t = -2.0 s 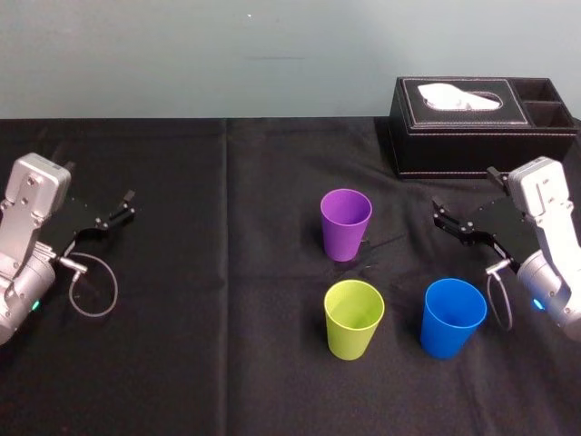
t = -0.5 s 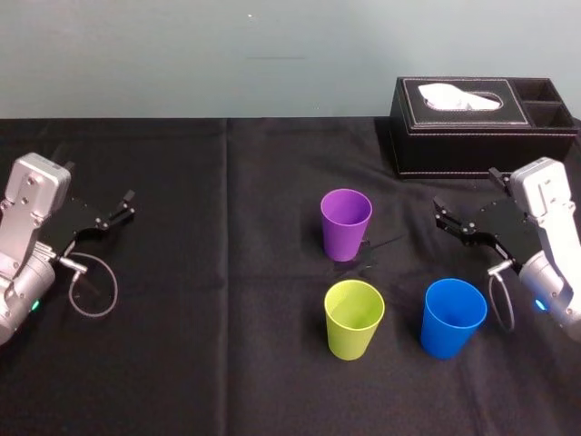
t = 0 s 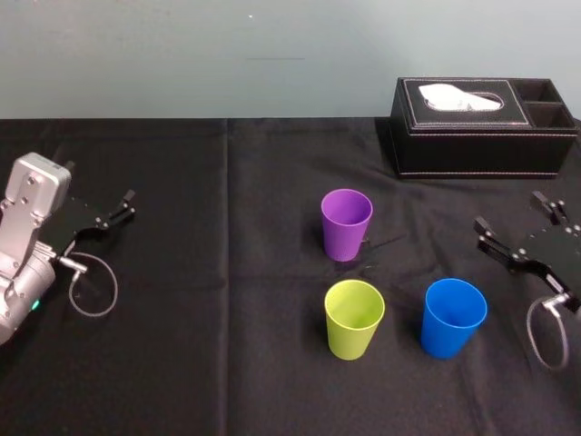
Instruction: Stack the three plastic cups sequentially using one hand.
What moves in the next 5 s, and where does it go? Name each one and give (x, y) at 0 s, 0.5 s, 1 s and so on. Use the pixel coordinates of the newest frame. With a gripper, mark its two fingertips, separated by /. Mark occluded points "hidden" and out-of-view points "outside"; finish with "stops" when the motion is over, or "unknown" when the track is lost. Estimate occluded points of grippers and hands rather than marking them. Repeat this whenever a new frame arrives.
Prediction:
blue plastic cup: (452, 317) (452, 317) (452, 317) (452, 318) (454, 314) (458, 304) (462, 294) (450, 268) (413, 219) (380, 179) (359, 177)
robot's right gripper: (480, 218)/(533, 196) (499, 280)/(545, 249) (465, 333)/(502, 292) (444, 340)/(478, 297) (428, 336)/(461, 293) (433, 330)/(458, 297) (434, 328)/(458, 297) (444, 267)/(474, 239) (396, 211)/(426, 184) (357, 185)/(385, 158) (337, 179)/(364, 152)

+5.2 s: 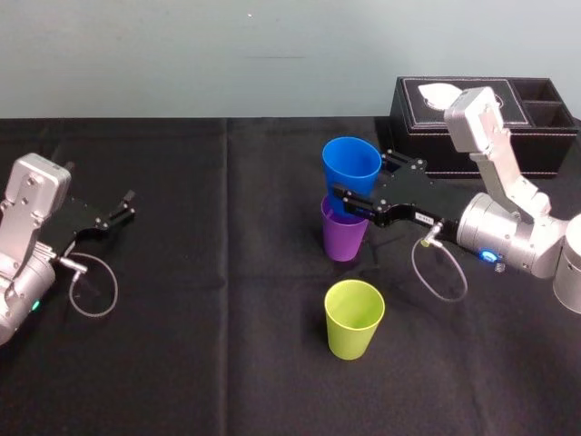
blue plastic cup: (350, 176) (346, 195) (346, 214) stops
robot's right gripper: (333, 183)/(360, 157) (329, 203)/(354, 177) (326, 204)/(357, 173) (325, 206)/(360, 170) (326, 205)/(361, 170) (378, 227)/(411, 193) (419, 295)/(448, 251) (408, 348)/(427, 295) (387, 345)/(402, 291) (373, 339)/(386, 287) (362, 342)/(373, 290)

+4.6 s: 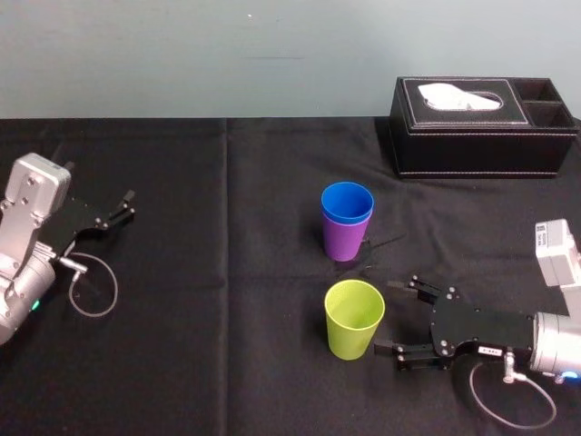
green plastic cup: (353, 319) (353, 319) (353, 319) (353, 320) (352, 321) (356, 316) (375, 291) (382, 245) (377, 199) (368, 183) (359, 182)
robot's right gripper: (371, 340)/(384, 288) (357, 342)/(368, 291) (334, 344)/(345, 292) (336, 342)/(346, 294) (337, 336)/(345, 298) (337, 336)/(345, 298) (354, 322)/(364, 283) (363, 252)/(379, 218) (357, 205)/(376, 174) (340, 182)/(359, 154) (329, 173)/(348, 148)

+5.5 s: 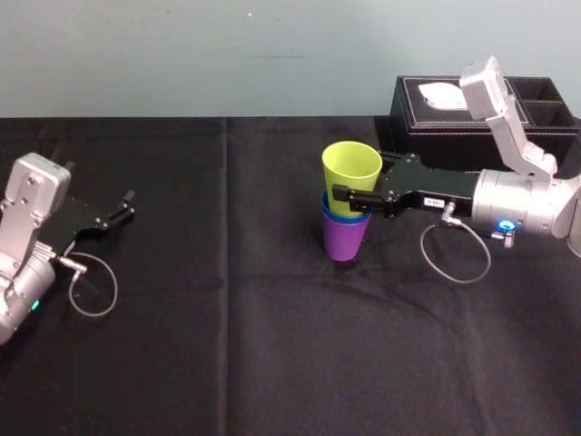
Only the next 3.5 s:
green plastic cup: (350, 180) (351, 184) (348, 201) (346, 213) stops
robot's right gripper: (332, 187)/(350, 162) (333, 191)/(351, 166) (332, 192)/(353, 163) (331, 195)/(355, 161) (361, 191)/(390, 156) (426, 198)/(466, 166) (439, 220)/(479, 194) (439, 220)/(479, 194)

